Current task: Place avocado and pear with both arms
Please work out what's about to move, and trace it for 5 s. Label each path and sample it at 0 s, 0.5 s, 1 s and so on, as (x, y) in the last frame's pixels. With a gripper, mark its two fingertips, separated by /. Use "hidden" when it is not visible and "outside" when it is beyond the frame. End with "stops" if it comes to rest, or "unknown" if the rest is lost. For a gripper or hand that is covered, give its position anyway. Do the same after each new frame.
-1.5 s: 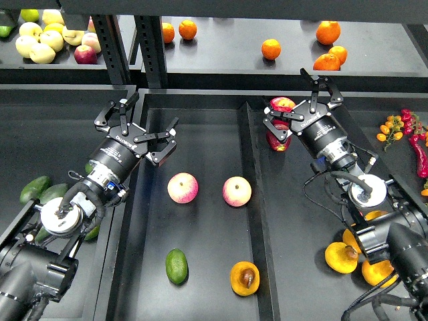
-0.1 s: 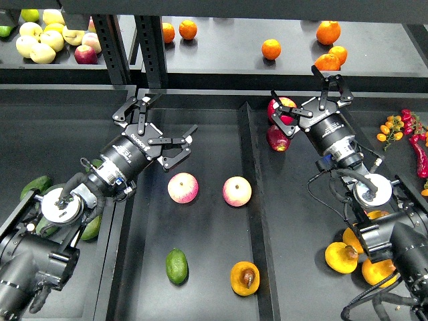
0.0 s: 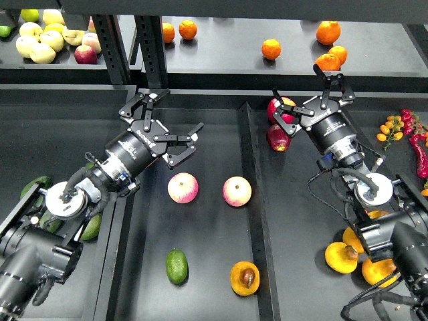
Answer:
green avocado: (177, 266) (177, 266) (177, 266) (177, 266) (176, 269) (175, 271) (159, 247) (139, 215) (70, 204) (68, 221) (68, 223)
robot's left gripper: (175, 98)/(203, 129) (183, 177)/(173, 214) (176, 237)/(149, 259) (178, 248)/(150, 268) (183, 255)/(154, 274) (176, 268)/(157, 279) (168, 271)/(155, 279) (165, 227)/(153, 235) (89, 192)/(76, 202) (68, 217)/(55, 228) (77, 217)/(55, 236)
robot's right gripper: (318, 68)/(280, 88) (328, 60)/(289, 79) stops

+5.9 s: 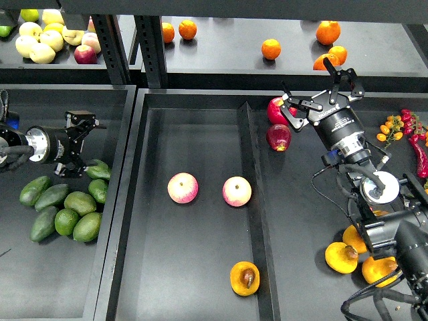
robot's left gripper: (95, 137)/(83, 170) (138, 105)/(150, 141) (141, 96)/(170, 126) (135, 96)/(165, 124) (134, 101)/(164, 129) stops
robot's right gripper: (328, 62)/(288, 81) (323, 60)/(284, 80) (297, 71)/(263, 98) (245, 112)/(234, 151) (244, 174)/(254, 210) (246, 203)/(261, 236) (241, 224)/(260, 255) (237, 243)/(256, 275) (239, 254)/(253, 280) (242, 258)/(251, 275) (246, 259)/(252, 271)

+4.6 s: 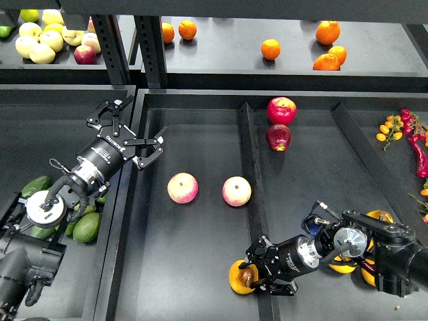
yellow pear: (243, 277) (244, 277) (252, 271) (276, 252) (301, 234) (306, 248) (298, 258) stops
robot's left gripper: (136, 103)/(166, 132) (136, 104)/(166, 132) (136, 106)/(166, 134) (136, 106)/(166, 134) (137, 106)/(166, 135) (137, 106)/(167, 134) (137, 106)/(166, 135) (137, 106)/(167, 135) (136, 105)/(166, 134) (134, 107)/(164, 135) (130, 98)/(161, 124)
robot's right gripper: (243, 257)/(251, 273) (246, 259)/(251, 269) (245, 251)/(248, 259) (249, 210)/(251, 218) (307, 212)/(309, 220) (310, 233)/(312, 242) (302, 245)/(306, 259) (304, 215)/(312, 249) (315, 136)/(303, 170) (281, 128)/(259, 158) (313, 103)/(281, 123)

